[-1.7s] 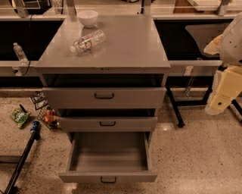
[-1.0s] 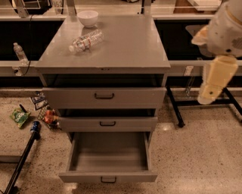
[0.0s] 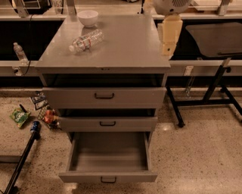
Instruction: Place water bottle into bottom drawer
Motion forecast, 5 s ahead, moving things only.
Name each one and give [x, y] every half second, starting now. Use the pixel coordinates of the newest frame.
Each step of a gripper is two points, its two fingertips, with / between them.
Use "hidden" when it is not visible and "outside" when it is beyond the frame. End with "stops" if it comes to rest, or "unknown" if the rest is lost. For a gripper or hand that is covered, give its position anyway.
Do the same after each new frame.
robot gripper with yellow fingers: [167, 58]/[163, 55] [156, 54]/[152, 51] [144, 50]/[141, 48] [134, 47]/[131, 45] [125, 46]/[123, 43] [115, 40]/[111, 39] [105, 38]/[99, 34] [97, 38]/[90, 31] [94, 41]/[86, 33] [92, 45]/[84, 36] [91, 45]/[83, 38]

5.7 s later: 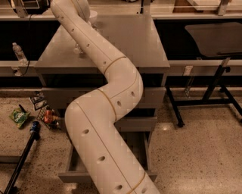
clear plastic water bottle: [87, 40] [87, 40] [87, 38] [88, 25] [87, 23] [86, 43] [86, 49] [87, 48] [86, 48] [86, 48] [84, 43]
robot gripper with yellow fingers: [92, 44]/[84, 39] [91, 44]/[84, 39] [91, 41]/[84, 37] [91, 30]/[85, 24] [89, 28]/[85, 20] [89, 48]/[87, 40] [90, 54]/[88, 46] [90, 54]/[89, 46] [90, 54]/[89, 46] [90, 54]/[89, 46] [88, 50]/[87, 41]

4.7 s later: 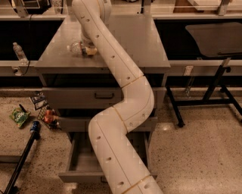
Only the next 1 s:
clear plastic water bottle: [86, 48] [83, 41] [80, 33]
robot gripper with yellow fingers: [90, 54]/[88, 46] [87, 48]/[86, 39] [85, 41]/[83, 33]

